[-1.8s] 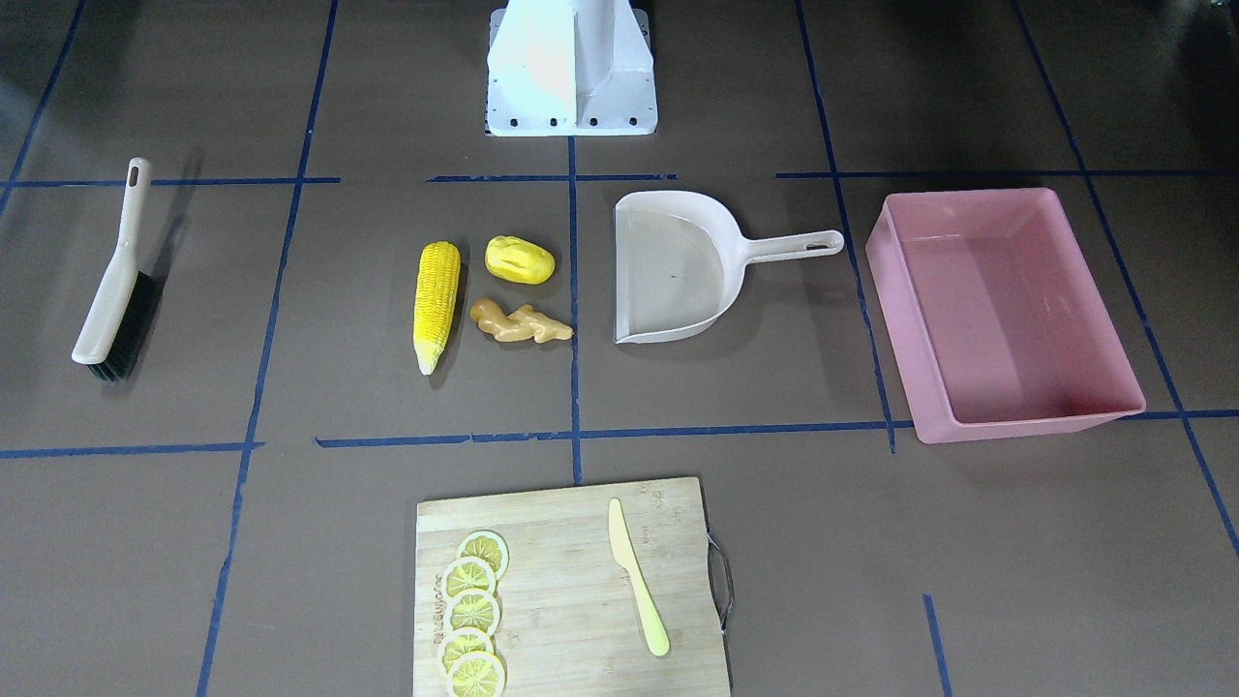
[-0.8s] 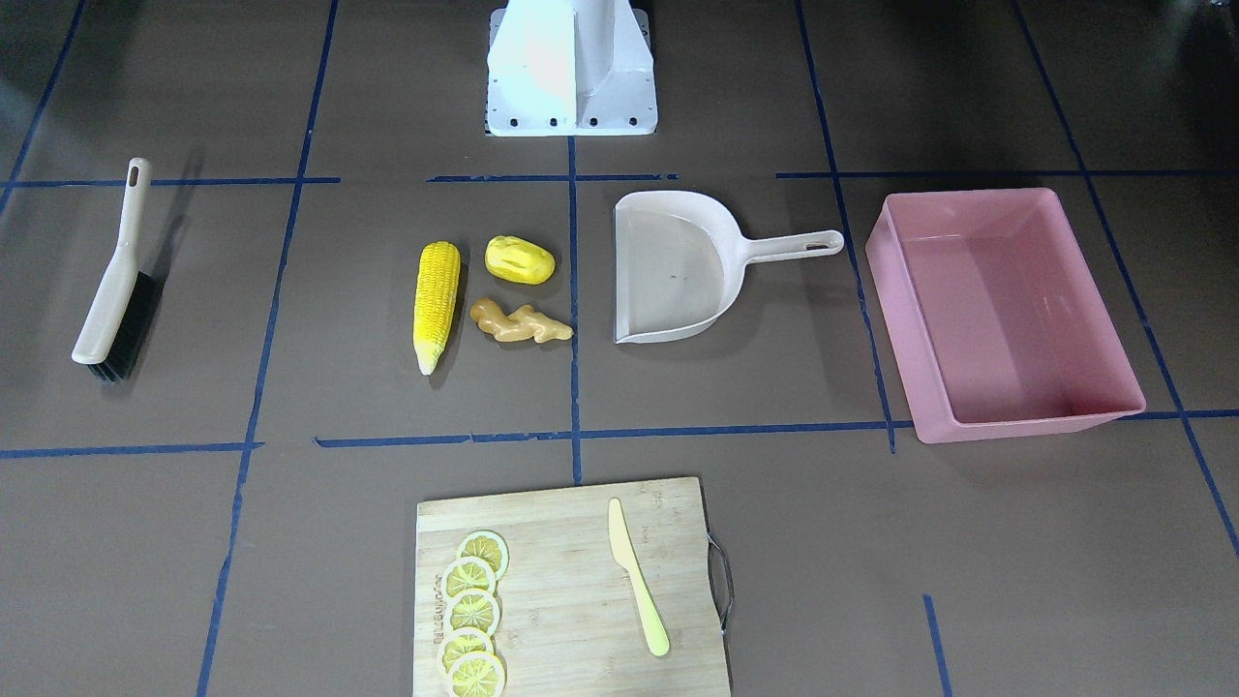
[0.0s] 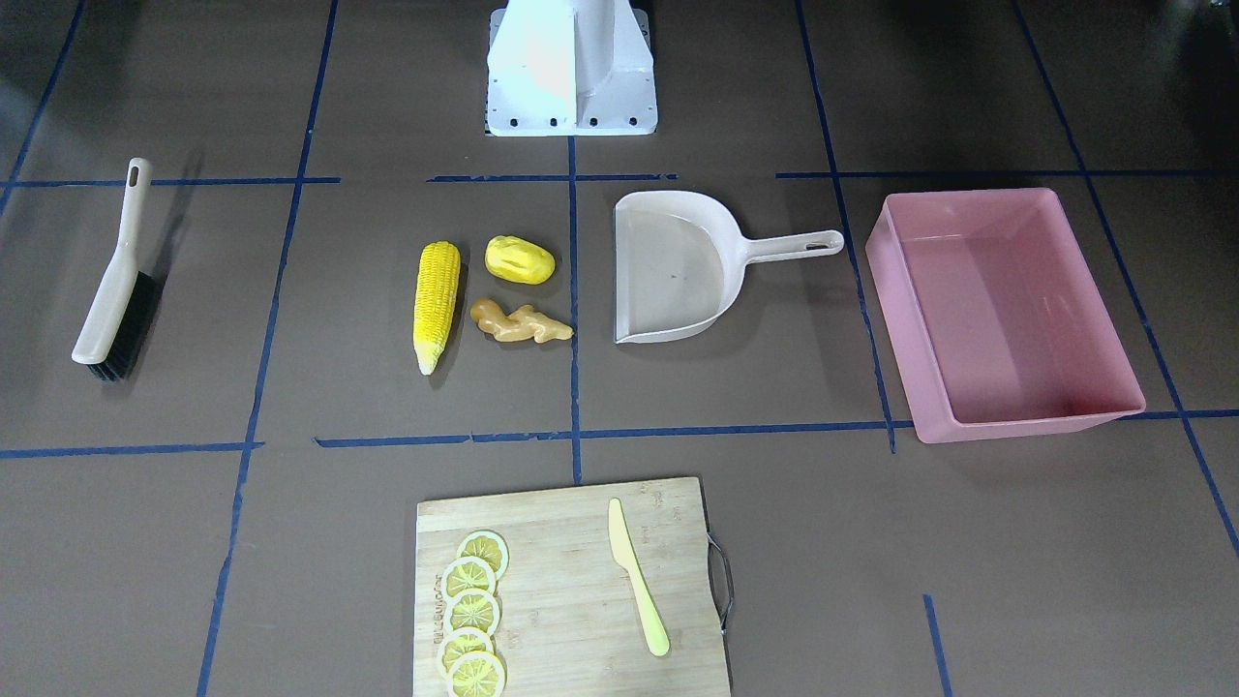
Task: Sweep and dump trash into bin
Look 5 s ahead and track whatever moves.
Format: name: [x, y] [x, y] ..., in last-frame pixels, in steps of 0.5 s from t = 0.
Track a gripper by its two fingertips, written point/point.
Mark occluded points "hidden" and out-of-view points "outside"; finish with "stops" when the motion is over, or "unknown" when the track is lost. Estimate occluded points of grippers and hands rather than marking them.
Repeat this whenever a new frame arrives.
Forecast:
robot's left gripper: outside outside outside outside/[1206, 273] [1153, 307]/[1077, 255] [1046, 295]/[982, 239] [948, 254]/[897, 193] [853, 233]/[819, 169] [815, 256]/[789, 198] [802, 268]/[782, 213] [802, 283]/[787, 229]
robot's right gripper: outside outside outside outside outside outside outside outside outside [11, 233]/outside [16, 231]/outside

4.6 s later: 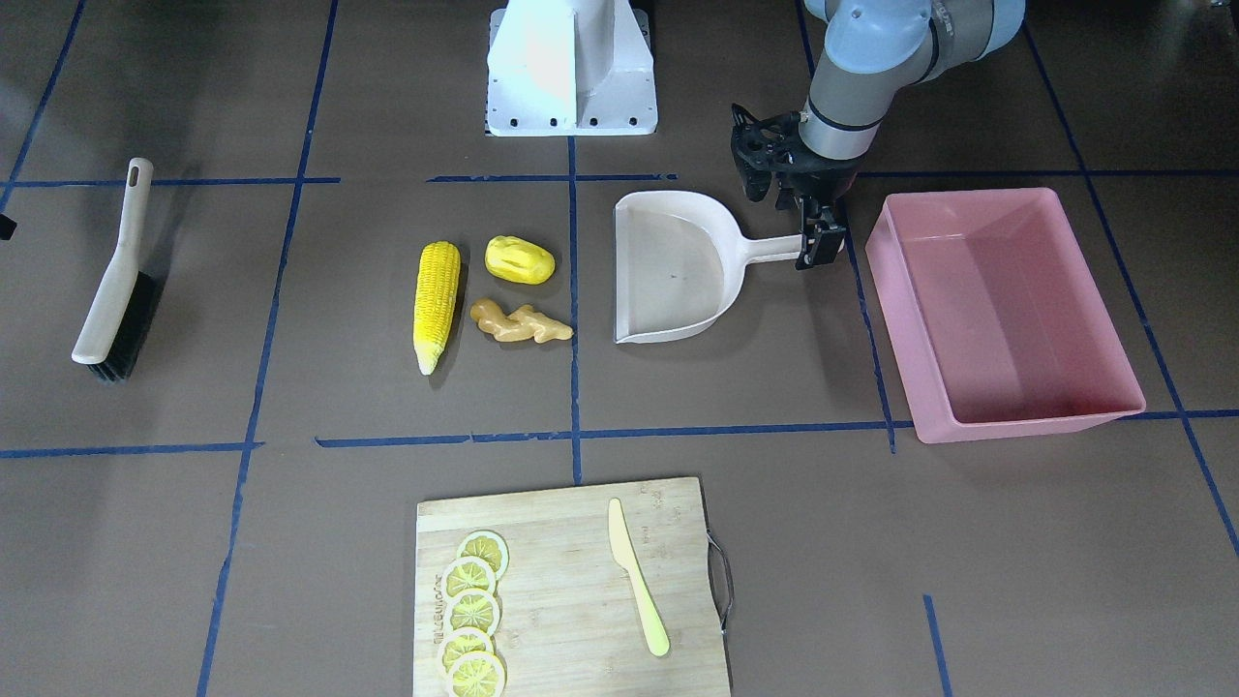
robot's left gripper: [802, 272]/[783, 217] [796, 281]/[782, 227] [782, 277]/[772, 224] [787, 283]/[777, 230] [798, 288]/[789, 245] [808, 280]/[803, 261] stops
robot's right gripper: [12, 232]/outside [16, 231]/outside [16, 231]/outside [16, 231]/outside [20, 230]/outside [31, 227]/outside [25, 219]/outside [105, 228]/[36, 218] [151, 235]/[83, 226] [169, 230]/[102, 223] [167, 229]/[120, 224]

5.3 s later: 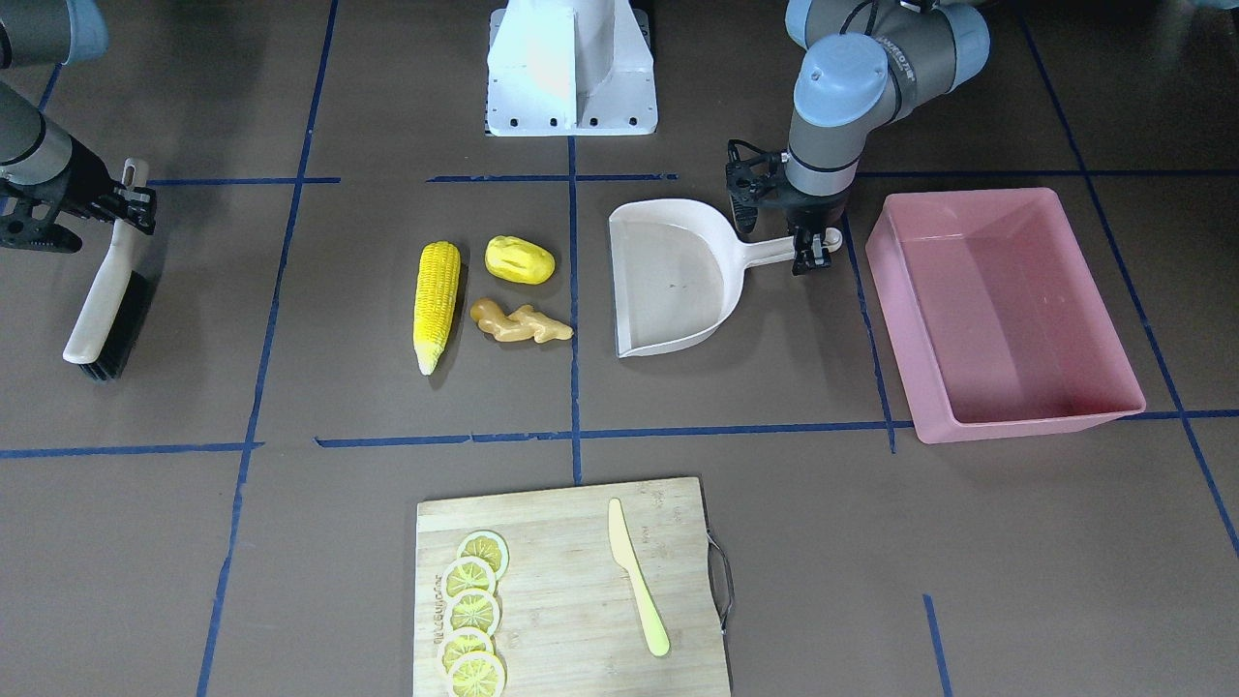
white hand brush with black bristles: [112, 292] [142, 295] [172, 297] [224, 292] [291, 282] [344, 275] [396, 271] [447, 271] [486, 267] [525, 265] [558, 259]
white dustpan: [683, 273] [677, 275] [671, 278] [664, 278] [657, 276] stops
yellow corn cob: [436, 304] [436, 304] [436, 304] [436, 304] [436, 304] [436, 304] [448, 303] [478, 300] [519, 295] [558, 291] [590, 283]
yellow toy potato: [519, 259] [519, 259] [519, 259] [519, 259] [519, 259] [519, 259] [522, 259] [529, 259] [563, 255] [602, 250] [630, 245]
tan ginger root: [519, 323] [519, 323] [519, 323] [519, 323] [519, 323] [519, 323] [523, 323] [535, 323] [563, 322] [600, 323] [635, 318]
robot's left gripper: [800, 278]/[795, 259] [791, 278]/[787, 259] [791, 276]/[786, 257] [784, 276]/[779, 257] [776, 274]/[772, 255] stops
robot's right gripper: [154, 229]/[134, 226] [165, 224]/[146, 223] [202, 231]/[183, 231] [255, 228]/[236, 228] [312, 212]/[293, 213] [363, 204]/[344, 205] [405, 207]/[387, 207] [453, 208]/[435, 209] [488, 206]/[471, 207] [523, 208]/[506, 210] [553, 196]/[536, 199]

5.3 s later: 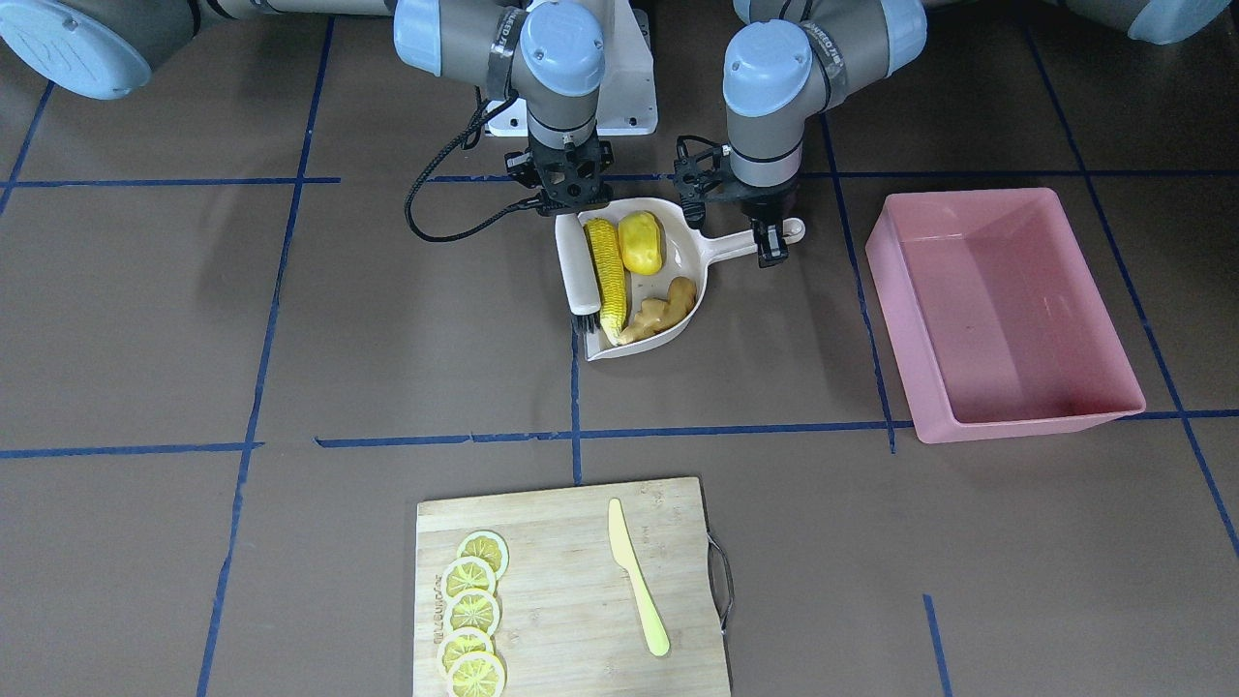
white hand brush with black bristles: [577, 254] [578, 254] [578, 255] [570, 256] [528, 260] [486, 264] [448, 267] [436, 268] [425, 269] [419, 270] [412, 271]
robot's left gripper: [766, 270]/[762, 251] [764, 269]/[759, 250] [757, 272]/[753, 253] [751, 285]/[747, 266] [754, 291]/[749, 273] [744, 287]/[741, 268] [740, 280]/[736, 260] stops
robot's right gripper: [568, 192]/[551, 194] [578, 190]/[561, 192] [578, 190]/[561, 192] [567, 193]/[550, 195] [544, 188]/[525, 190] [507, 188]/[488, 189] [458, 197]/[437, 199] [445, 204]/[424, 205] stops

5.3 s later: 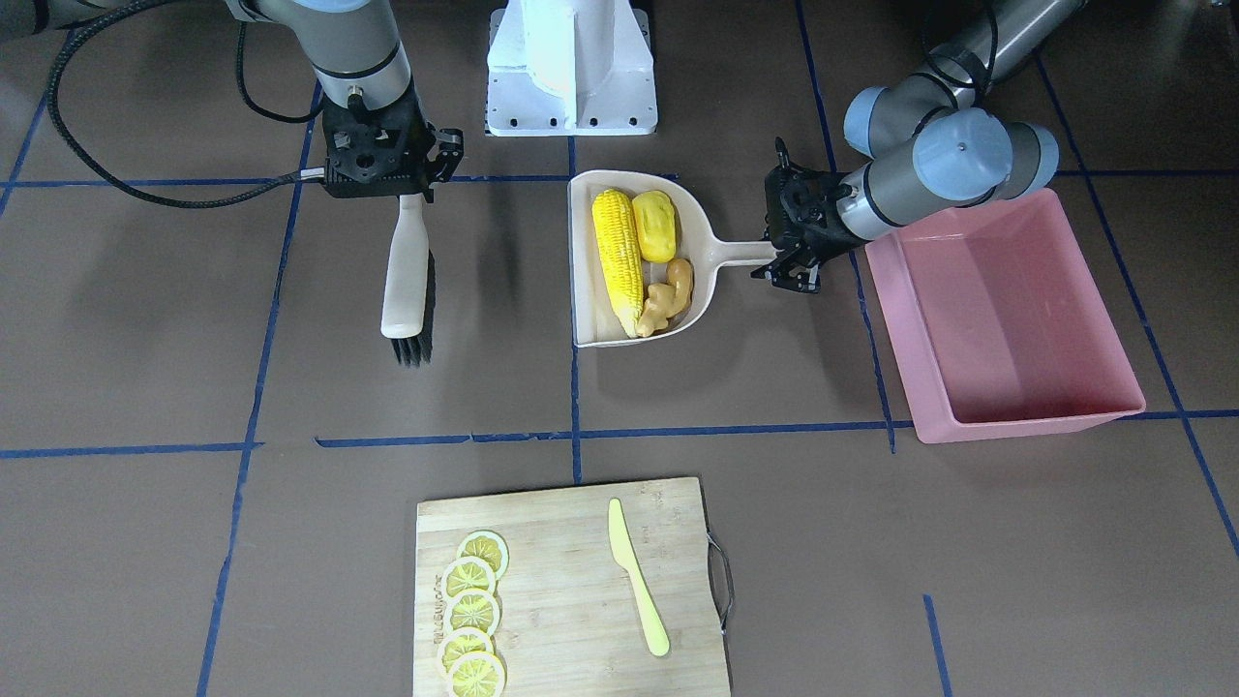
white hand brush with black bristles: [408, 271] [400, 272] [397, 273] [397, 273] [393, 271] [384, 267] [291, 266] [196, 266] [129, 268] [96, 274] [69, 277]
white dustpan: [645, 256] [667, 249] [718, 225] [789, 189] [866, 172] [951, 187] [1028, 219] [1104, 251] [1155, 273] [1175, 282] [1185, 279]
yellow corn cob: [619, 257] [640, 253] [691, 230] [762, 195] [838, 178] [921, 193] [991, 229] [1061, 265] [1068, 303] [998, 343] [960, 364]
yellow toy potato: [654, 225] [672, 212] [721, 186] [789, 150] [862, 134] [944, 150] [1017, 181] [1090, 213] [1139, 234] [1156, 243] [1140, 266]
tan ginger root: [666, 296] [696, 289] [753, 263] [828, 224] [906, 204] [992, 216] [1072, 247] [1151, 279] [1195, 297] [1195, 298] [1169, 315]
robot's left gripper: [754, 280]/[752, 259] [776, 272]/[772, 248] [826, 201]/[816, 177] [903, 158]/[892, 135] [993, 158]/[980, 136] [1082, 175]/[1066, 154] [1189, 207]/[1169, 187] outside outside outside outside
robot's right gripper: [430, 200]/[409, 201] [423, 201]/[401, 202] [418, 203]/[396, 204] [419, 203]/[397, 204] [420, 202]/[398, 203] [412, 199]/[390, 200] [358, 195]/[335, 196] [240, 179]/[214, 181] [155, 184]/[129, 185] [128, 190]/[102, 191] [122, 190]/[95, 192]

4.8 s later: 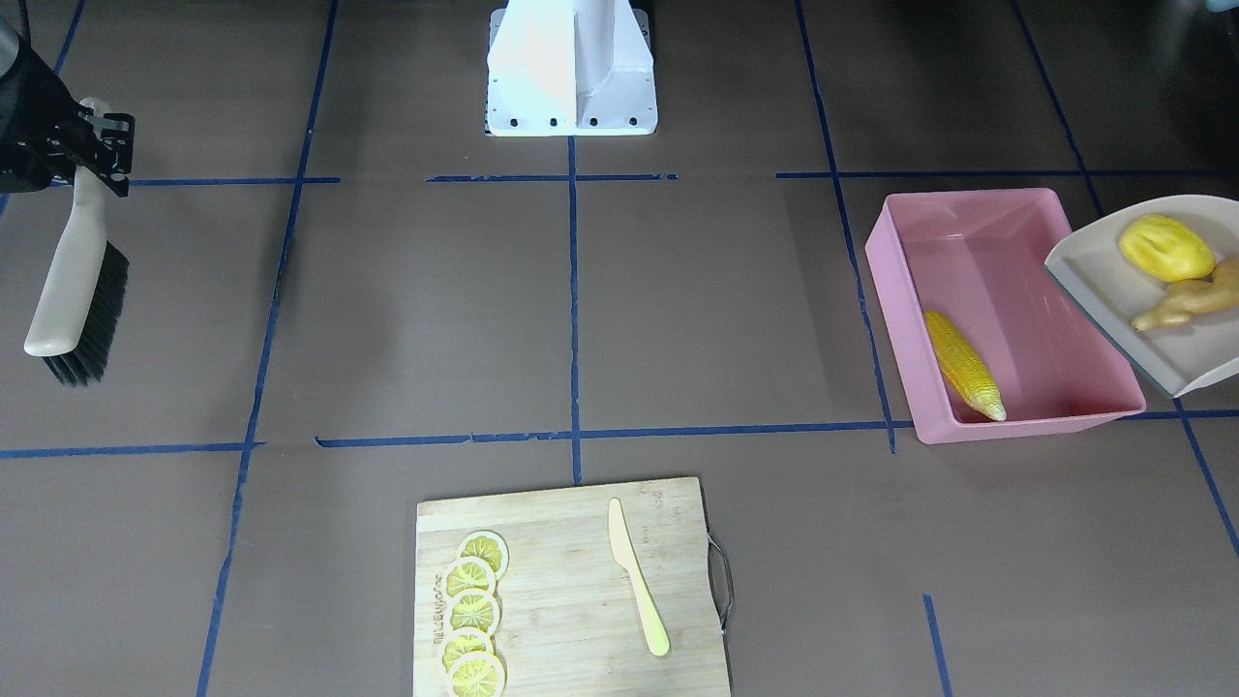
white hand brush with black bristles: [79, 277] [57, 276] [35, 276] [13, 275] [16, 279] [26, 285] [55, 296] [83, 306] [103, 308] [112, 301] [121, 293]
white dustpan: [1185, 287] [1185, 271] [1186, 256] [1187, 241] [1108, 218] [1035, 200] [1003, 202] [970, 204] [940, 203] [911, 200] [883, 196]
yellow toy potato: [1165, 248] [1114, 286] [1063, 323] [1013, 361] stops
tan ginger root: [1195, 298] [1142, 332] [1089, 365] [1036, 398] stops
robot's left gripper: outside outside outside outside outside [1189, 161]/[1168, 140] [1144, 162]/[1121, 140] [1113, 166]/[1090, 143] [1101, 167]/[1079, 144] [1090, 168]/[1069, 145] [1038, 172]/[1021, 149]
robot's right gripper: [125, 190]/[98, 191] [119, 191]/[92, 192] [107, 196]/[80, 197] [51, 193]/[25, 195] [45, 197]/[22, 198] [68, 200]/[47, 201] [115, 222]/[96, 221] [150, 252]/[131, 250] [146, 236]/[127, 235] [154, 231]/[132, 230] [170, 228]/[112, 228]

